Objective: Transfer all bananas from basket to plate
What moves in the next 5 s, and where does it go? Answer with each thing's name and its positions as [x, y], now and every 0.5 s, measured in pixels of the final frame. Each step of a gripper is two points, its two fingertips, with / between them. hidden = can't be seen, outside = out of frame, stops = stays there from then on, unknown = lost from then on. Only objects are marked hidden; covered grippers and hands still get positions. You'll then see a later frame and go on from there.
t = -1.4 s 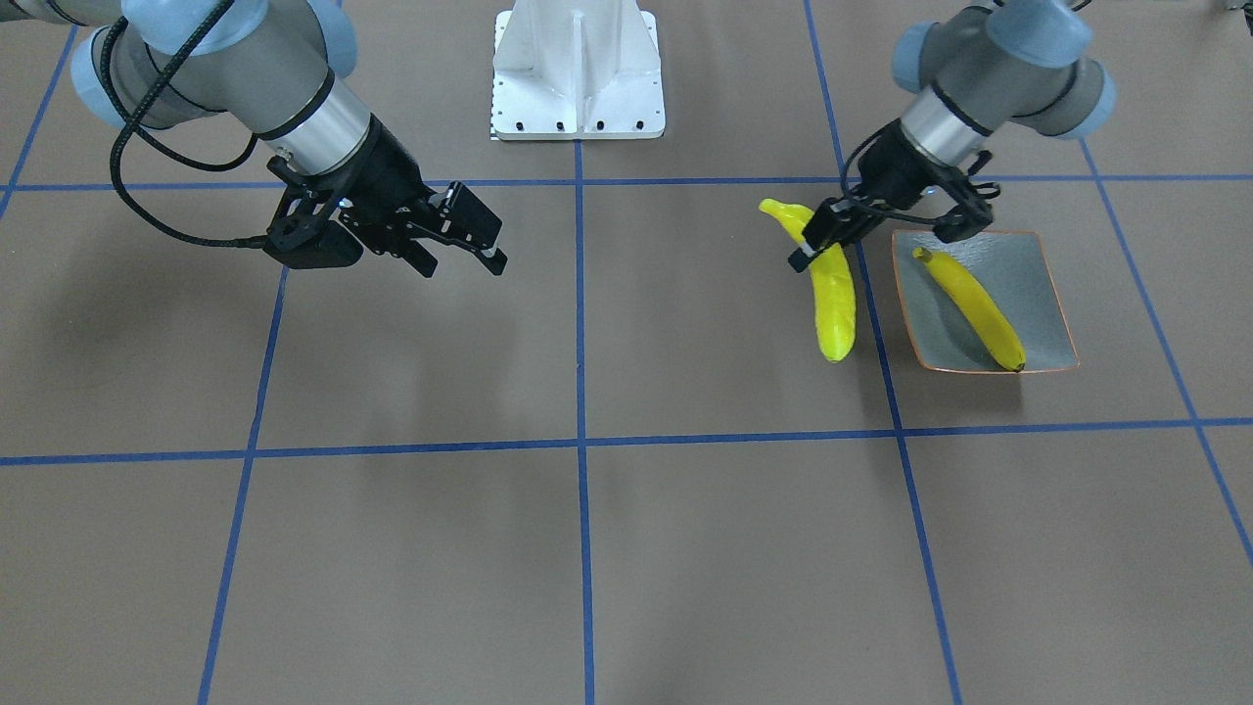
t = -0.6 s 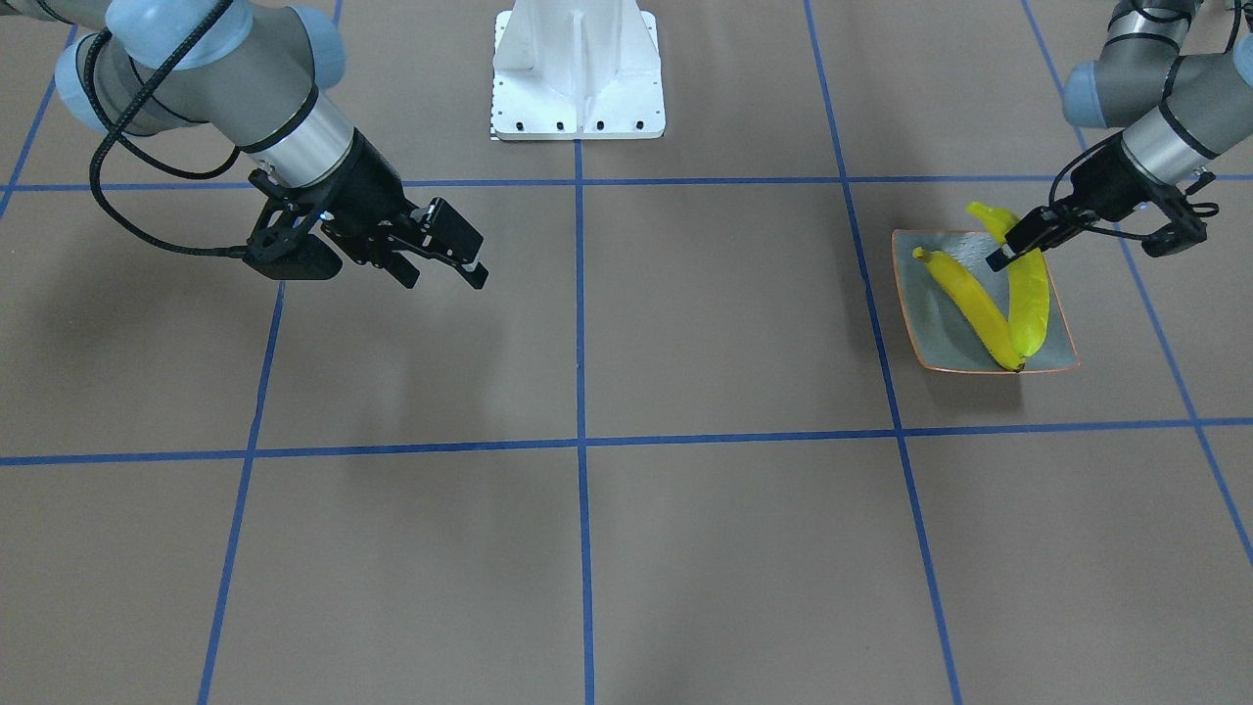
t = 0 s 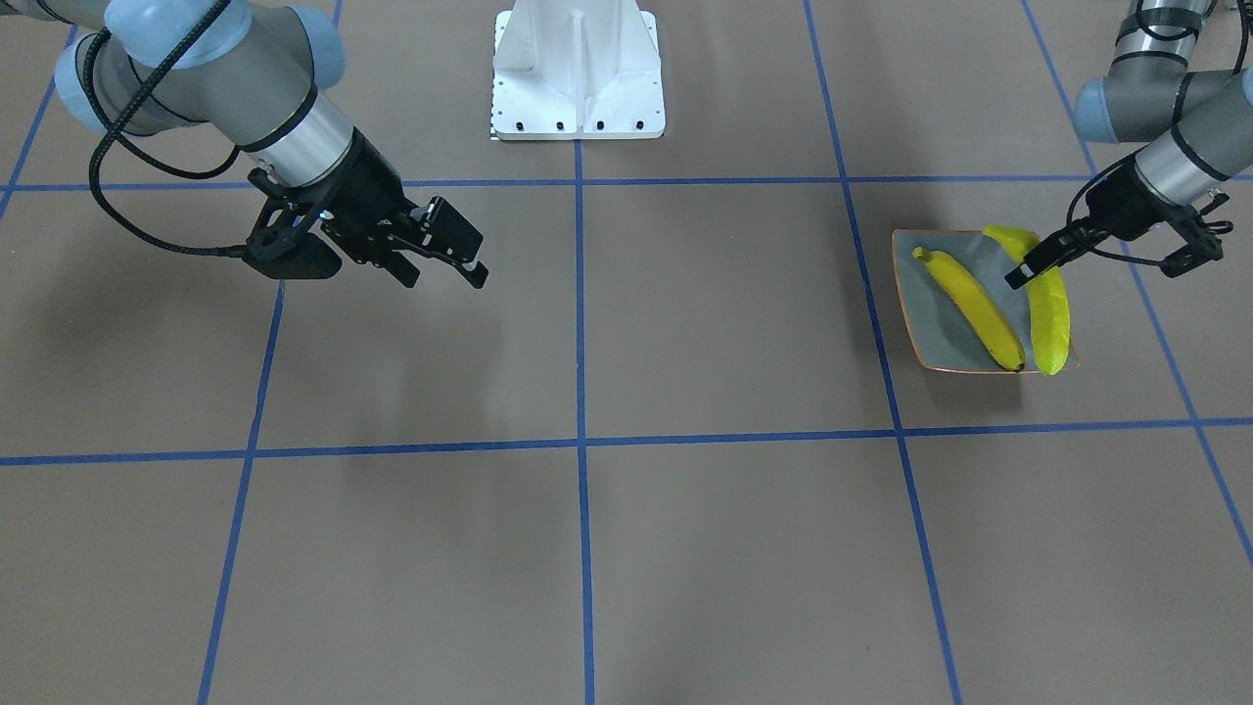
yellow banana: [1043, 294] [1030, 297] [1017, 301] [1006, 304] stops
robot's left gripper: [1020, 280]/[1007, 285] [1026, 281]/[1007, 289] [1035, 279]/[1004, 289] [1042, 292]/[1012, 300] [1010, 311]/[977, 321] [936, 314]/[896, 325] [832, 316]/[785, 325] [810, 313]/[761, 322] [800, 314]/[751, 322] stops
robot's right gripper: [482, 283]/[420, 283] [481, 283]/[419, 284] [457, 293]/[395, 292] [344, 324]/[281, 321] [170, 336]/[97, 340] outside outside outside outside outside outside

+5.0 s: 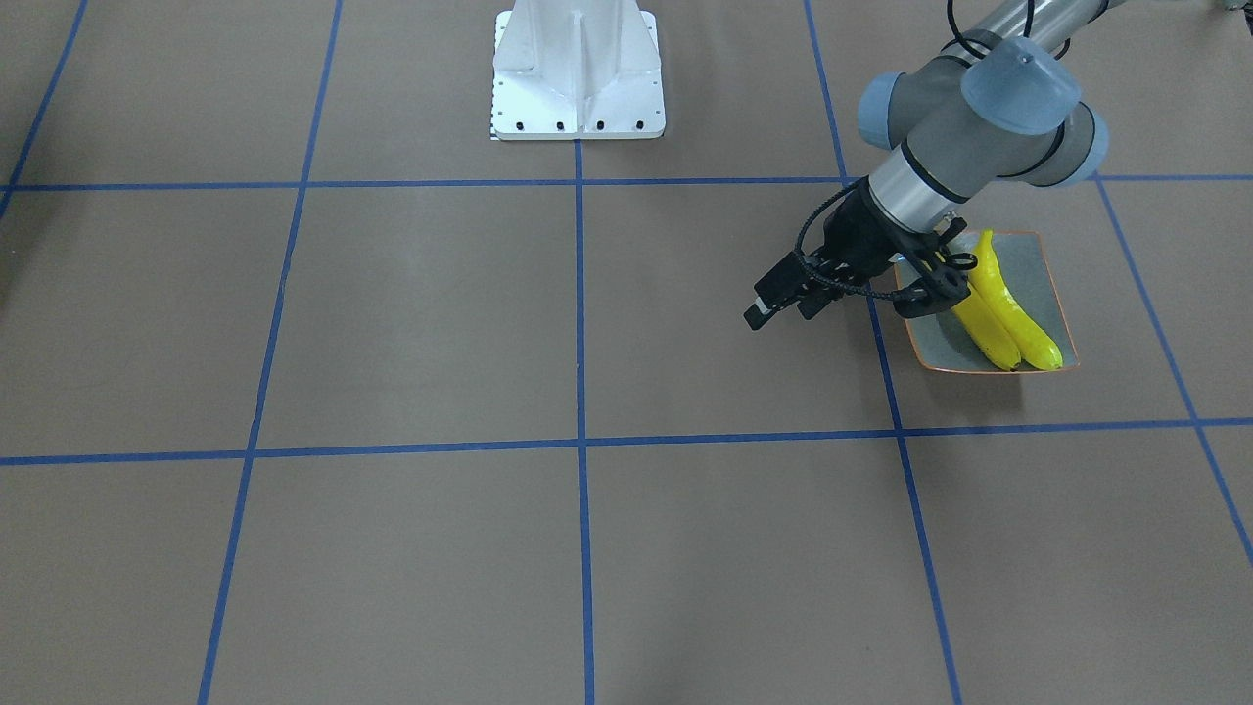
yellow banana with dark tip: hidden hidden hidden hidden hidden hidden hidden hidden [100, 450] [229, 392] [413, 309]
robot's left gripper: [799, 316]/[749, 324] [800, 316]/[750, 324] [801, 317]/[752, 325] [802, 318]/[753, 327] [802, 318]/[753, 327] [802, 318]/[753, 327] [800, 319]/[751, 328] [800, 320]/[751, 329] [795, 323]/[746, 331] [759, 320]/[705, 323] [701, 299]/[642, 292]
robot's right gripper: outside outside outside outside outside outside outside outside [24, 385]/outside [354, 293]/[328, 298] [480, 224]/[455, 232]

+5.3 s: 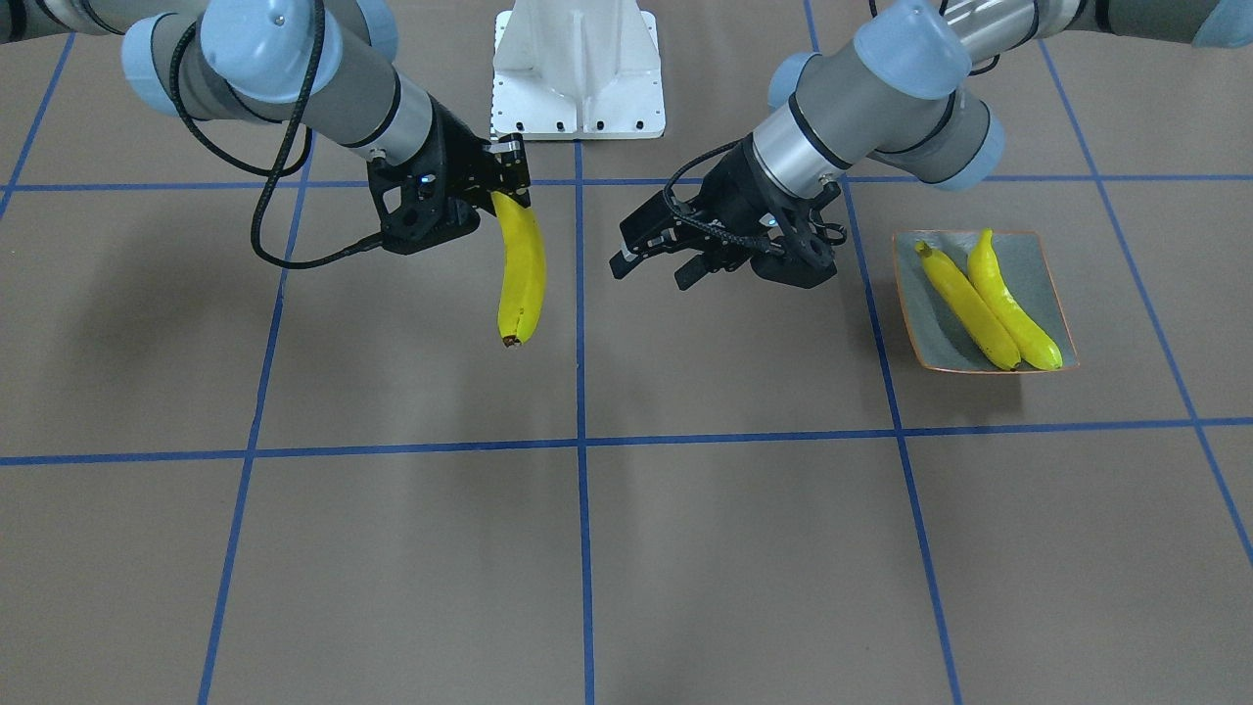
yellow banana with dark tip: [521, 260] [544, 237] [557, 222] [563, 213] [566, 210] [566, 210] [567, 210] [567, 211] [617, 224] [705, 246] [794, 268]
robot's left gripper: [674, 285]/[614, 273] [639, 265]/[577, 249] [626, 257]/[564, 239] [610, 244]/[548, 224] [600, 240]/[539, 220] [587, 234]/[535, 217] [571, 229]/[544, 221] [574, 231]/[551, 224] [576, 232]/[553, 225] [628, 258]/[606, 253] [771, 286]/[753, 283]
robot's right gripper: [527, 200]/[503, 209] [557, 175]/[534, 186] [563, 156]/[539, 167] [568, 146]/[545, 157] [571, 143]/[548, 154] [570, 142]/[547, 153] [565, 146]/[542, 158] [579, 133]/[530, 156] [581, 127]/[518, 156] [515, 152]/[450, 178] [436, 188]/[372, 207]

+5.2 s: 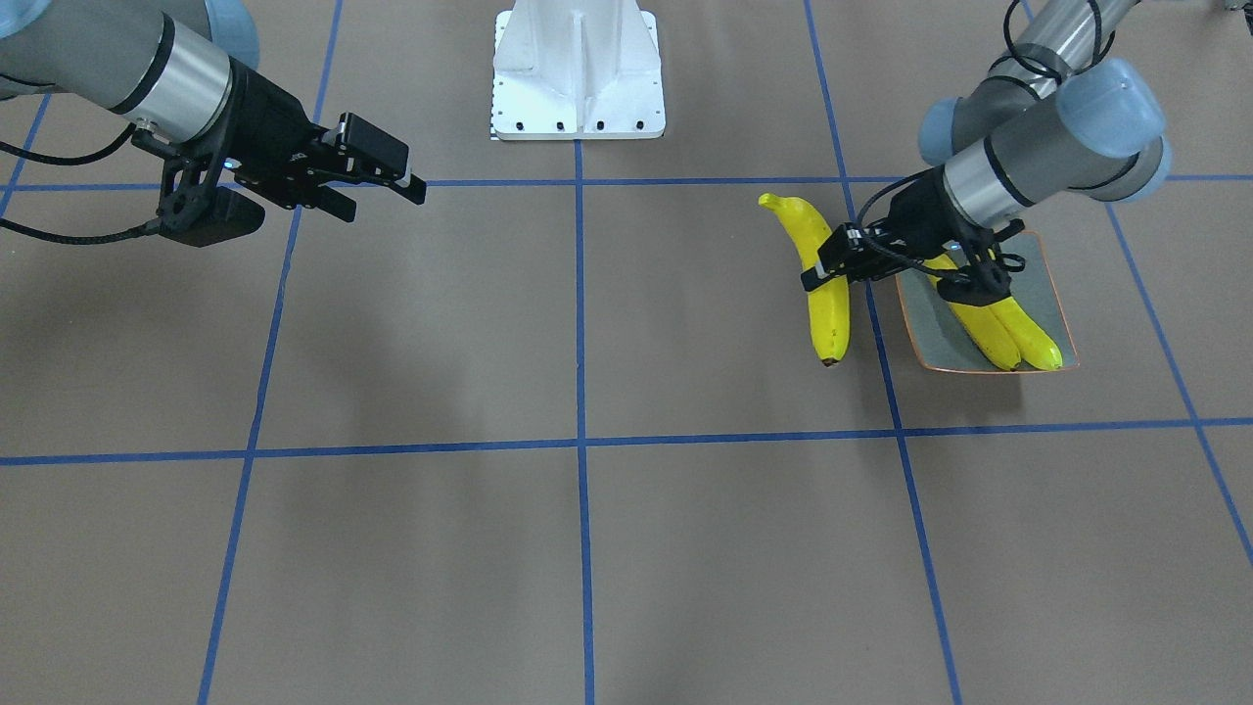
yellow banana with dark tip: [820, 274] [873, 293] [926, 313] [970, 327] [966, 316] stops
robot's left gripper: [818, 288]/[800, 286] [911, 299]/[895, 300] [961, 330]/[946, 332] [971, 331]/[952, 334] [996, 325]/[959, 330] [1085, 319]/[1056, 322] [1153, 352]/[1110, 345] stops
robot's right gripper: [423, 197]/[360, 214] [411, 220]/[348, 233] [411, 228]/[348, 240] [411, 228]/[347, 240] [405, 231]/[341, 242] [348, 249]/[286, 258] [194, 283]/[131, 295] [4, 318]/outside outside outside outside

